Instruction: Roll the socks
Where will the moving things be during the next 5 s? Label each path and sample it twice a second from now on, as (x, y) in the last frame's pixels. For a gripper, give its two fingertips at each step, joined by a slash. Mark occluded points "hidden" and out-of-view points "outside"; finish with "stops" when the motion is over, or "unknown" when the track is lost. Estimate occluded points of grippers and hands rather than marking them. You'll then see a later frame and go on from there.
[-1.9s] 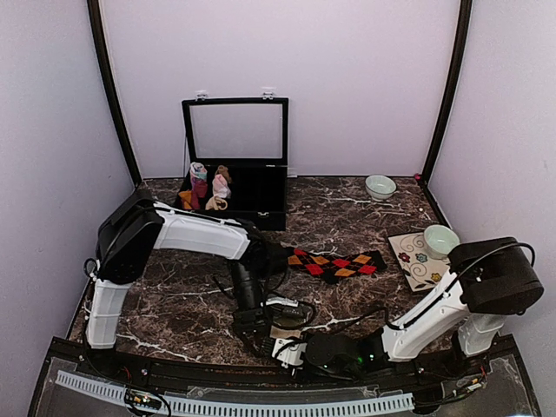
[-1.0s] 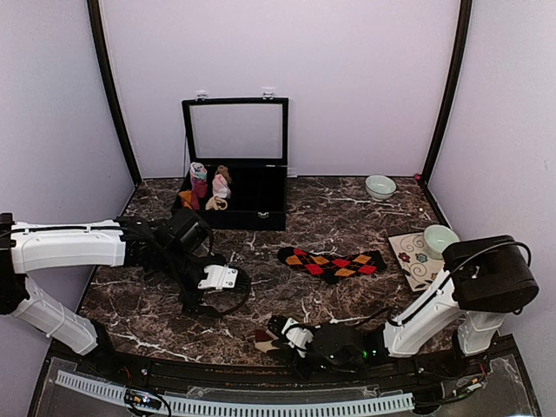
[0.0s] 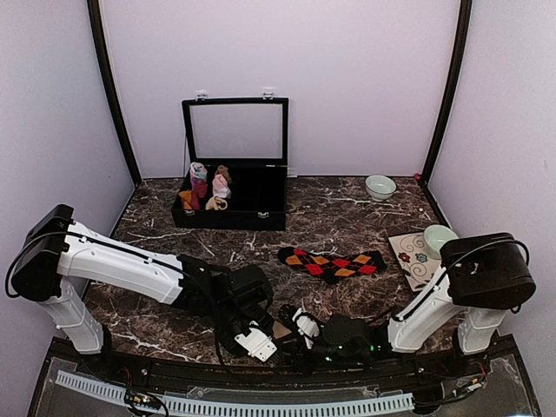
beige and olive sock: (275, 337) (277, 336) (279, 335) (282, 334) (288, 332) (296, 334) (298, 332) (298, 328) (297, 328) (292, 330) (285, 335)
left gripper: (264, 349)/(272, 342) (268, 349)/(275, 342) (273, 349)/(280, 342) (277, 348)/(283, 342) (281, 346)/(287, 340) (286, 344)/(292, 338) (284, 340)/(290, 334) (282, 337)/(287, 333) (281, 339)/(286, 336) (276, 343)/(282, 340) (268, 348)/(274, 346)
right gripper: (273, 349)/(274, 341) (276, 348)/(278, 339) (280, 346)/(282, 338) (283, 346)/(284, 337) (291, 346)/(291, 338) (317, 340)/(317, 332) (330, 337)/(333, 329) (311, 344)/(316, 334) (294, 344)/(297, 334) (289, 344)/(292, 335) (281, 347)/(284, 339)

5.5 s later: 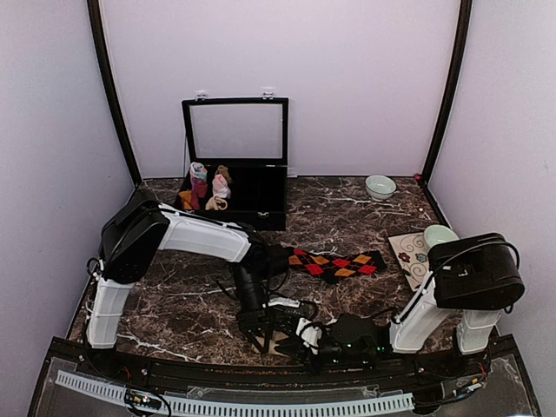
beige and olive sock: (278, 340) (275, 339) (277, 337) (278, 335) (279, 334) (279, 334) (280, 334) (281, 335) (285, 334) (296, 332) (303, 330)
left gripper: (261, 353)/(268, 351) (243, 339)/(249, 338) (226, 319)/(232, 317) (238, 325)/(245, 321) (258, 340)/(265, 332) (267, 346)/(275, 336) (272, 347)/(279, 338) (275, 347)/(281, 339) (279, 344)/(285, 337) (287, 341)/(293, 334) (291, 337)/(297, 331)
right gripper: (275, 349)/(277, 342) (275, 348)/(277, 341) (277, 345)/(279, 340) (280, 344)/(280, 338) (283, 342)/(282, 335) (284, 341)/(283, 334) (287, 340)/(286, 332) (287, 340)/(287, 331) (291, 337)/(290, 329) (309, 338)/(309, 329) (324, 345)/(329, 337)

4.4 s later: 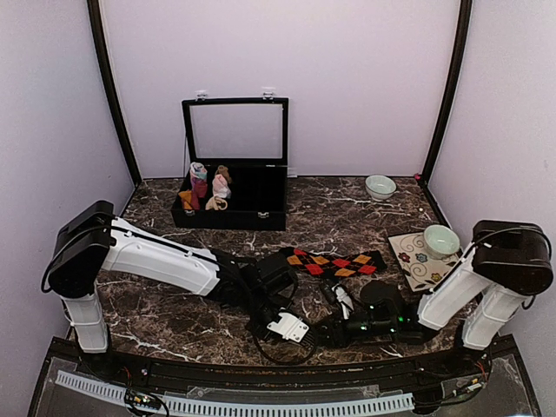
beige and olive sock: (295, 332) (303, 331) (300, 323) (300, 321) (300, 321) (299, 321) (296, 321) (286, 320) (273, 301) (238, 267) (234, 266)
left gripper: (287, 341)/(293, 334) (291, 338)/(297, 332) (289, 332)/(295, 327) (288, 331)/(294, 328) (287, 331)/(294, 327) (286, 329)/(293, 326) (282, 326)/(289, 323) (241, 299)/(246, 297) (225, 270)/(231, 263) (228, 272)/(234, 249) (225, 275)/(229, 250)
right gripper: (307, 337)/(307, 328) (326, 344)/(332, 337) (299, 351)/(302, 339) (293, 349)/(296, 339) (293, 348)/(297, 337) (295, 340)/(299, 330) (296, 334)/(301, 325) (289, 331)/(295, 322) (276, 307)/(280, 298) (239, 265)/(242, 251) (233, 270)/(237, 256)

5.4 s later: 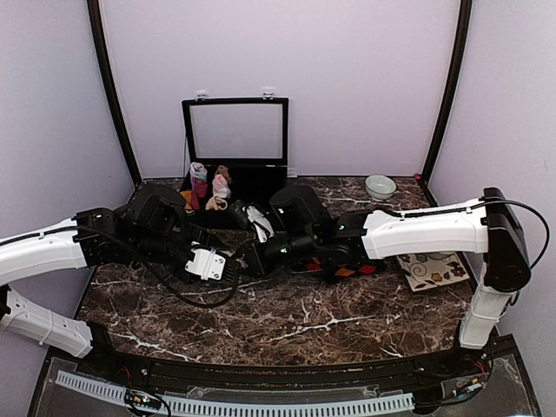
beige and olive sock: (232, 264) (233, 253) (234, 232) (236, 232) (235, 238) (233, 244) (232, 246) (233, 243) (235, 236) (236, 226) (236, 225)
left gripper: (226, 274)/(231, 254) (226, 263)/(231, 249) (228, 241)/(232, 231) (231, 236)/(235, 230) (232, 240)/(236, 235) (231, 245)/(235, 241) (229, 247)/(233, 242) (228, 244)/(231, 239) (229, 238)/(233, 234) (231, 227)/(235, 223) (231, 226)/(235, 222)
right gripper: (233, 268)/(234, 255) (233, 256)/(234, 243) (236, 235)/(236, 221) (245, 215)/(243, 206) (243, 217)/(241, 210) (237, 233)/(237, 227) (231, 244)/(238, 230) (231, 253)/(249, 227) (240, 251)/(263, 225) (238, 241)/(259, 217) (235, 230)/(242, 215)

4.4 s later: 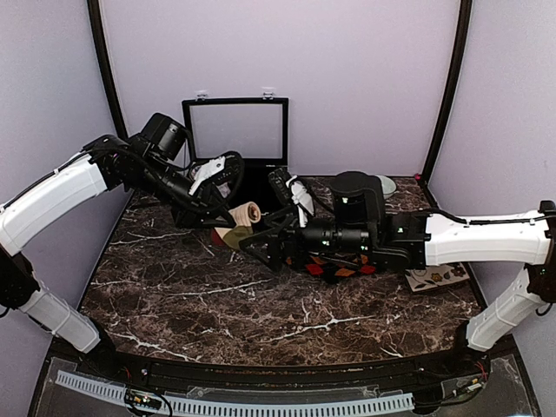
beige and olive sock: (236, 226) (236, 225) (236, 226) (234, 231) (234, 230) (230, 229) (227, 227) (228, 226) (229, 227) (232, 236) (235, 241)
left gripper: (231, 228)/(235, 223) (231, 227)/(235, 222) (230, 227)/(234, 223) (228, 235)/(232, 230) (228, 237)/(232, 232) (224, 240)/(230, 236) (223, 240)/(230, 236) (226, 236)/(232, 230) (228, 237)/(233, 231) (230, 248)/(236, 243) (226, 255)/(232, 250)
right gripper: (239, 244)/(263, 218) (236, 233)/(247, 216) (234, 224)/(233, 215) (235, 225)/(234, 219) (237, 223)/(237, 216) (231, 223)/(230, 215) (227, 223)/(227, 215) (228, 225)/(229, 216) (229, 224)/(230, 215) (230, 225)/(231, 217) (233, 229)/(233, 222)

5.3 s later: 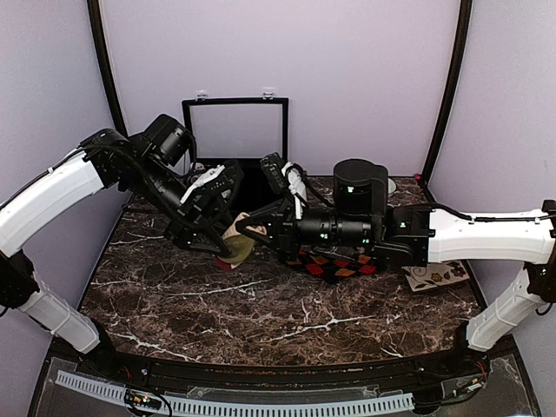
beige and olive sock: (238, 242) (235, 230) (232, 218) (231, 212) (234, 216) (238, 220) (238, 217) (235, 208) (237, 213) (264, 185) (259, 180)
left gripper: (224, 255)/(230, 252) (226, 243)/(232, 237) (228, 230)/(233, 221) (229, 225)/(234, 215) (231, 231)/(236, 223) (233, 236)/(238, 230) (233, 235)/(238, 228) (230, 224)/(236, 216) (233, 232)/(238, 226) (215, 209)/(220, 204) (200, 204)/(205, 200)
right gripper: (236, 229)/(236, 223) (235, 223)/(236, 214) (234, 216)/(236, 205) (233, 212)/(236, 201) (235, 213)/(237, 203) (236, 215)/(237, 206) (236, 212)/(238, 203) (234, 207)/(237, 197) (232, 211)/(233, 204) (261, 184)/(259, 178) (257, 180)/(255, 174)

